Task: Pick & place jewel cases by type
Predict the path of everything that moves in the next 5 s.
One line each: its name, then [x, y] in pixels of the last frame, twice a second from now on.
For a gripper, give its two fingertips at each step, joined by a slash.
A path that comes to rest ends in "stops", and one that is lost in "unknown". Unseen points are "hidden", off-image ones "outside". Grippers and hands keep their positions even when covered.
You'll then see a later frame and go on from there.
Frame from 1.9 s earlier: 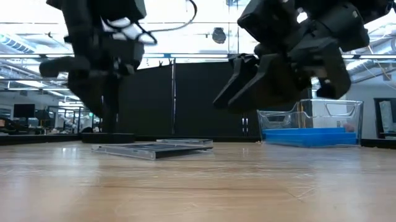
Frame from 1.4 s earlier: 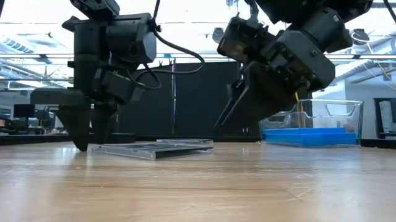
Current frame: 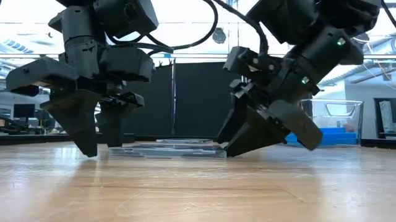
clear jewel case with black tray: [167, 150] [162, 143] [157, 130] [152, 115] [155, 106] [154, 107] [151, 110] [149, 119] [147, 148] [145, 148] [144, 148]
left gripper: [92, 156]/[116, 150] [85, 156]/[110, 149] [83, 157]/[108, 149] [83, 157]/[108, 150] [99, 157]/[118, 151] [112, 143]/[127, 138] [123, 125]/[136, 122] [135, 109]/[145, 106] [144, 104]/[149, 101] [128, 120]/[135, 118] [113, 136]/[121, 134]
right gripper: [218, 141]/[226, 154] [206, 117]/[214, 133] [193, 92]/[198, 106] [178, 66]/[181, 75] [159, 53]/[163, 57] [157, 56]/[161, 59] [159, 61]/[163, 65] [161, 68]/[165, 72] [165, 81]/[170, 87] [173, 104]/[178, 112] [181, 126]/[185, 137]

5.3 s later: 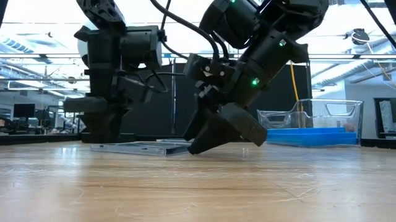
clear jewel case with black tray: [142, 148] [152, 147] [153, 141] [160, 149] [161, 149] [163, 145] [158, 128] [151, 116] [149, 148] [149, 148] [154, 148]
left gripper: [103, 146]/[113, 144] [114, 146]/[123, 144] [114, 146]/[123, 144] [125, 147]/[134, 145] [128, 147]/[136, 145] [126, 147]/[135, 145] [126, 146]/[135, 145] [123, 133]/[133, 132] [122, 119]/[134, 118] [104, 133]/[111, 132] [111, 141]/[119, 140]
right gripper: [185, 139]/[190, 152] [191, 133]/[196, 150] [178, 112]/[184, 131] [195, 137]/[205, 153] [199, 140]/[207, 154] [199, 124]/[198, 138] [176, 96]/[178, 106] [161, 80]/[166, 84] [173, 97]/[176, 101] [209, 145]/[212, 149] [208, 146]/[211, 150]

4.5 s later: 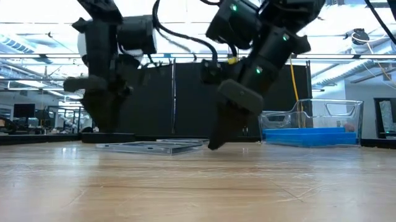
clear jewel case with black tray: [149, 148] [154, 148] [163, 149] [169, 149] [173, 146] [172, 130] [170, 115] [165, 105] [159, 104] [160, 105] [166, 107]
left gripper: [104, 133]/[111, 132] [111, 141]/[119, 140] [123, 148]/[132, 146] [123, 150]/[133, 147] [127, 150]/[137, 147] [134, 148]/[144, 146] [142, 147]/[150, 145] [146, 146]/[154, 144] [144, 146]/[152, 144] [145, 146]/[153, 144] [147, 146]/[155, 144]
right gripper: [209, 145]/[212, 149] [208, 146]/[211, 150] [210, 147]/[214, 151] [219, 147]/[223, 152] [218, 141]/[224, 147] [202, 115]/[211, 122] [185, 89]/[198, 97] [171, 80]/[185, 89] [162, 75]/[177, 85] [163, 74]/[177, 83] [177, 84]/[185, 89]

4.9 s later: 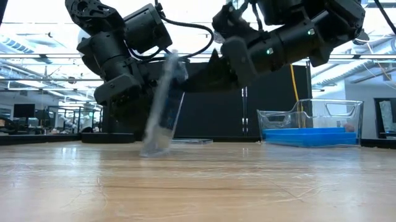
right gripper: [177, 83]/[185, 88] [175, 88]/[183, 94] [177, 84]/[185, 90] [177, 77]/[185, 84] [175, 76]/[183, 84] [174, 76]/[183, 84] [174, 76]/[183, 84] [172, 74]/[183, 83] [172, 73]/[183, 82] [173, 74]/[184, 82] [175, 70]/[185, 76]

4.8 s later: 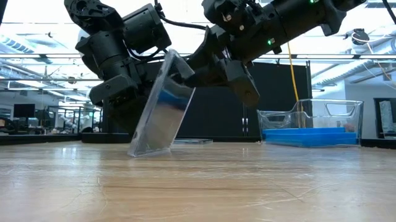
clear jewel case with black tray: [164, 107] [157, 103] [158, 96] [158, 92] [86, 150] [68, 165] [68, 165] [68, 165] [106, 176] [144, 188] [160, 156]
left gripper: [142, 147]/[150, 145] [146, 146]/[154, 144] [147, 114]/[155, 112] [143, 71]/[151, 69] [133, 40]/[159, 34] [82, 84]/[112, 81] [20, 146]/[50, 149] [19, 152]/[45, 151] [36, 153]/[56, 159] [53, 154]/[68, 166] [88, 129]/[102, 138]
right gripper: [173, 74]/[185, 83] [179, 63]/[184, 67] [186, 61]/[190, 66] [188, 56]/[192, 60] [189, 19]/[191, 24] [187, 63]/[199, 74] [186, 130]/[209, 147] [192, 144]/[222, 165] [210, 148]/[251, 170] [228, 153]/[281, 176] [234, 122]/[276, 138]

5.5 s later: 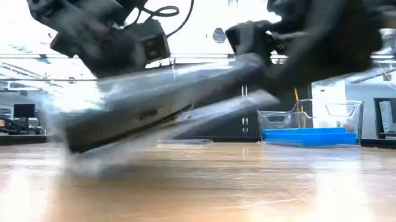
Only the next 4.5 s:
clear jewel case with black tray: [170, 113] [163, 147] [160, 155] [139, 156] [113, 156] [123, 154] [142, 151] [161, 149] [180, 127] [194, 114]
left gripper: [127, 99]/[142, 101] [173, 121]/[180, 115] [139, 143]/[144, 139] [81, 148]/[90, 145] [20, 148]/[36, 145] [45, 149]/[60, 146] [91, 149]/[104, 147] [138, 150]/[147, 148] [145, 148]/[154, 147] [150, 151]/[160, 148]
right gripper: [238, 81]/[264, 89] [209, 73]/[222, 77] [238, 131]/[251, 135] [235, 147]/[249, 152] [222, 148]/[235, 153] [220, 146]/[234, 149] [220, 142]/[236, 142] [220, 139]/[239, 136] [212, 112]/[226, 116] [206, 96]/[216, 101]

